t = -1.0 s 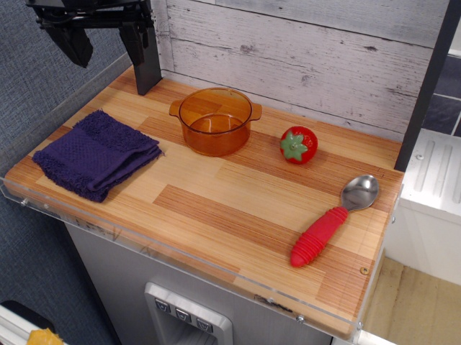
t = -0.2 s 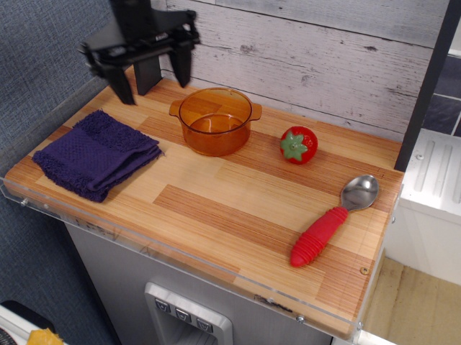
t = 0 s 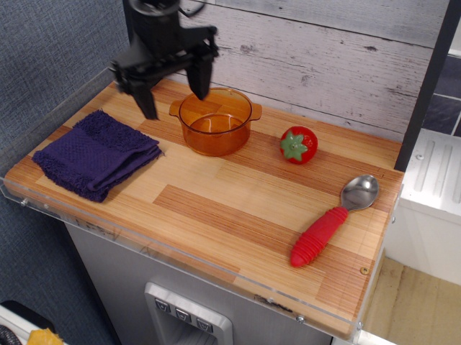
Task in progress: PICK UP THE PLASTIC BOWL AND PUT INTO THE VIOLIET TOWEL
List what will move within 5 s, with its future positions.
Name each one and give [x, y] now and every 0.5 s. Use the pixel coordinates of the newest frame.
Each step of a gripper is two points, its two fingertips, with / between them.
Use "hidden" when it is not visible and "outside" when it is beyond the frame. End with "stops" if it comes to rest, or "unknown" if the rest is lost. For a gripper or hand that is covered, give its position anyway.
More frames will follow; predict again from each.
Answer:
orange plastic bowl: [215, 121] [215, 121] [215, 121] [219, 122] [236, 124] [204, 101] [158, 103] [114, 120] [84, 127] [81, 135] [80, 137]
black robot gripper: [153, 119]/[202, 99] [181, 133]/[223, 111] [190, 149]/[230, 129] [193, 149]/[219, 134] [205, 142]/[214, 137] [174, 123]/[183, 119] [123, 121]/[133, 116] [75, 139]/[85, 134] [43, 146]/[55, 141] [43, 156]/[54, 150] [56, 142]/[83, 136]

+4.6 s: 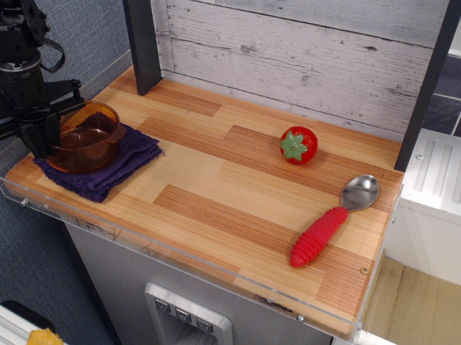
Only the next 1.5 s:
black robot gripper: [43, 158]/[54, 152] [59, 138]/[90, 131] [76, 119]/[126, 110] [90, 103]/[154, 93]

